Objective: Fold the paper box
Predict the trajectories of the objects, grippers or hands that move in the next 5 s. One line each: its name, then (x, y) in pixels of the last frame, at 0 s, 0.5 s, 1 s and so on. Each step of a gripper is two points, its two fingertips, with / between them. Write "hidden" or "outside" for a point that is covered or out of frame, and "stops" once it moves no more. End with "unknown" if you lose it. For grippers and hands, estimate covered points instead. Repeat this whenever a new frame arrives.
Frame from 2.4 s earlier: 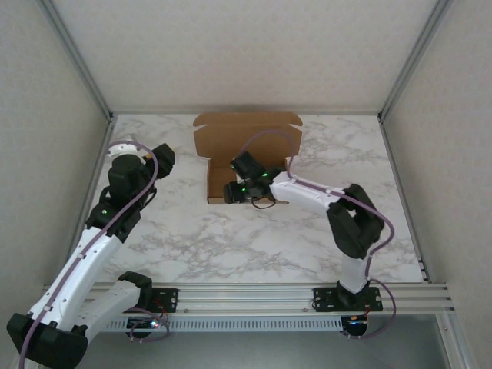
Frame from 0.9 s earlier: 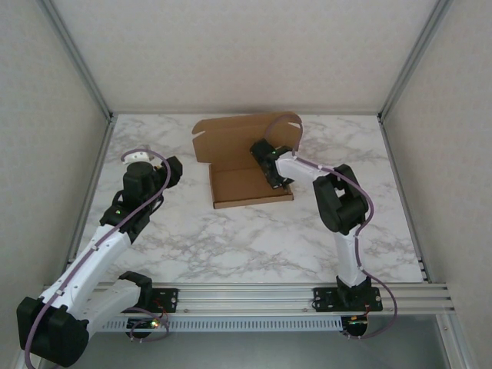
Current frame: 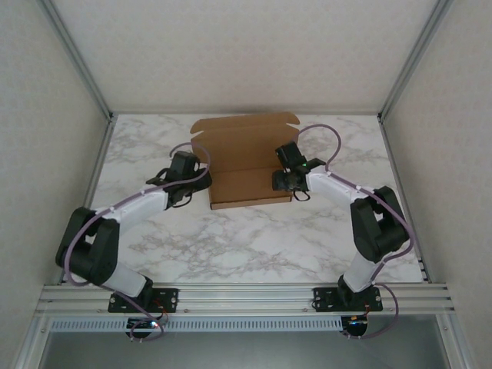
robot's left gripper: (193, 181)/(206, 176) (208, 184)/(214, 183) (212, 180)/(215, 180) (213, 180)/(215, 180) (203, 175)/(219, 177) (186, 148)/(208, 148) (148, 128)/(174, 123) (174, 132)/(193, 137) (195, 128)/(206, 134) (206, 134)/(206, 134) (210, 138)/(210, 138)
robot's right gripper: (279, 183)/(294, 183) (280, 182)/(289, 182) (283, 182)/(288, 181) (283, 183)/(288, 182) (278, 181)/(293, 180) (283, 153)/(302, 151) (294, 132)/(317, 125) (293, 140)/(310, 130) (286, 133)/(298, 125) (286, 134)/(288, 132) (287, 132)/(291, 132)

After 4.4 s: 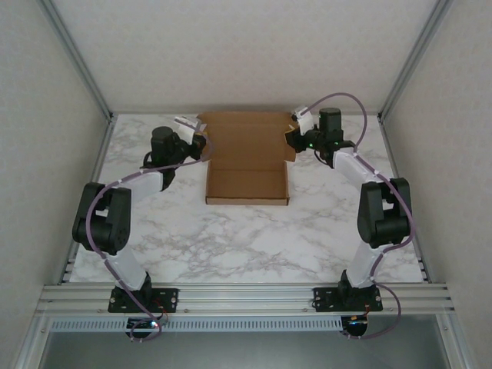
brown cardboard box: (247, 159) (251, 160) (250, 160) (250, 166) (249, 176) (249, 183) (249, 184) (249, 185) (250, 190) (252, 192) (254, 192)
robot's left gripper: (206, 134)/(206, 134) (208, 138)/(208, 138) (207, 138)/(207, 138) (207, 146)/(208, 146) (206, 156)/(206, 155) (205, 167)/(206, 167) (206, 171)/(207, 171) (206, 172)/(207, 172) (209, 178)/(209, 178) (210, 183)/(210, 183) (211, 184)/(212, 184)
robot's right gripper: (286, 134)/(288, 133) (286, 132)/(290, 132) (284, 130)/(288, 131) (286, 140)/(290, 141) (284, 149)/(288, 149) (283, 158)/(288, 159) (282, 165)/(286, 166) (282, 168)/(287, 169) (280, 181)/(289, 181) (280, 185)/(291, 183) (291, 162)/(301, 160)

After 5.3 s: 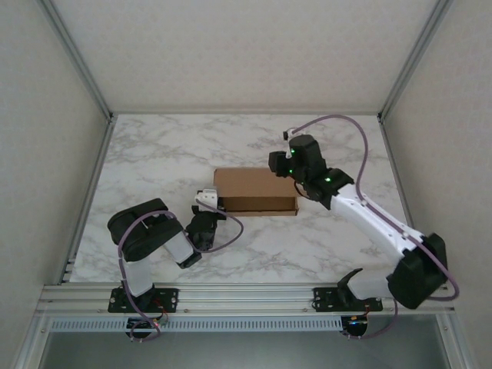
robot's left gripper: (213, 187)/(217, 188) (211, 194)/(224, 196) (190, 196)/(203, 197) (168, 186)/(185, 181) (191, 157)/(210, 155) (203, 174)/(219, 171) (212, 187)/(225, 184) (214, 190)/(225, 188) (217, 188)/(225, 186) (215, 185)/(222, 184) (213, 182)/(219, 181)
robot's right gripper: (274, 156)/(282, 156) (269, 174)/(278, 175) (268, 178)/(277, 178) (264, 188)/(273, 187) (266, 200)/(275, 199) (281, 189)/(296, 190) (292, 189)/(306, 193) (291, 192)/(301, 195) (292, 191)/(297, 193) (290, 191)/(293, 193) (286, 191)/(292, 193)

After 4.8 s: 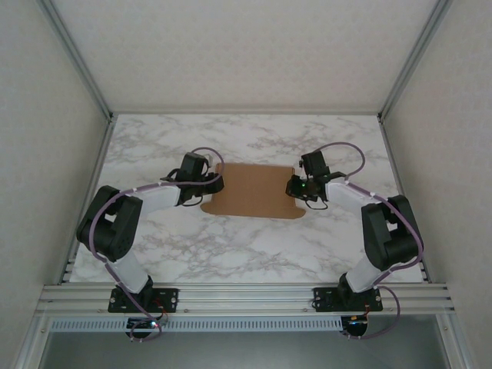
brown cardboard box: (254, 191) (251, 192) (249, 192) (248, 192) (246, 192) (243, 193) (241, 192) (238, 191) (238, 191) (237, 189) (236, 187)
robot's left gripper: (214, 184)/(220, 183) (212, 181)/(218, 181) (210, 181)/(215, 181) (210, 180)/(214, 180) (209, 180)/(212, 179) (207, 179)/(210, 179) (204, 180)/(206, 180) (201, 179)/(203, 178) stops
robot's right gripper: (289, 192)/(292, 193) (291, 181)/(304, 185) (287, 182)/(299, 191) (282, 191)/(294, 200) (272, 193)/(284, 201) (272, 193)/(285, 202) (270, 192)/(281, 202) (268, 189)/(277, 200) (274, 187)/(285, 197) (267, 188)/(278, 197) (262, 184)/(270, 194)

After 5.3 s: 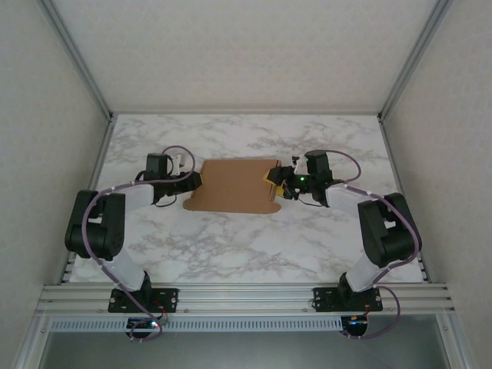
brown cardboard box: (235, 186) (239, 186) (242, 185) (244, 185) (248, 180) (247, 179) (247, 179) (246, 177) (246, 175) stops
robot's left gripper: (191, 182)/(200, 180) (183, 173)/(195, 171) (212, 185)/(224, 196) (218, 189)/(228, 200) (223, 185)/(232, 194) (223, 182)/(232, 193) (231, 187)/(238, 200) (234, 185)/(240, 197) (234, 181)/(242, 195) (234, 179)/(243, 197) (232, 173)/(241, 187)
robot's right gripper: (265, 178)/(271, 186) (272, 179)/(277, 188) (272, 180)/(277, 188) (272, 179)/(277, 188) (273, 176)/(278, 185) (274, 175)/(278, 184) (273, 174)/(277, 184) (275, 175)/(279, 185) (275, 172)/(279, 183) stops

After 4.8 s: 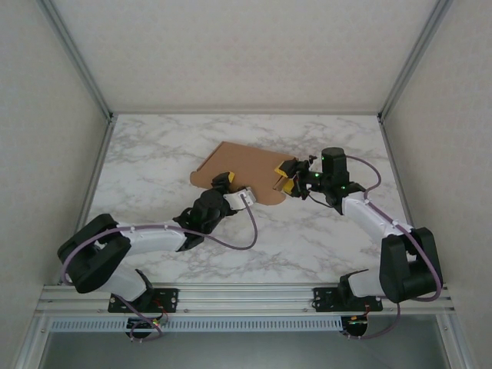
brown cardboard box: (244, 173) (242, 172) (241, 173) (248, 184) (256, 200) (256, 205) (258, 203) (257, 202) (256, 201) (255, 199) (254, 197)
robot's left gripper: (233, 174)/(242, 191) (232, 173)/(239, 184) (230, 174)/(235, 186) (239, 171)/(243, 186) (251, 195)/(253, 209) (254, 197)/(255, 214) (257, 195)/(257, 212) (259, 193)/(259, 211) (258, 183)/(258, 204) (251, 185)/(254, 204) (250, 179)/(254, 199)
robot's right gripper: (276, 171)/(278, 182) (275, 170)/(277, 182) (279, 170)/(283, 188) (303, 177)/(314, 189) (310, 184)/(325, 194) (301, 181)/(315, 192) (283, 170)/(294, 181) (260, 187)/(266, 192) (254, 194)/(260, 199) (278, 162)/(289, 166) (306, 171)/(320, 164)

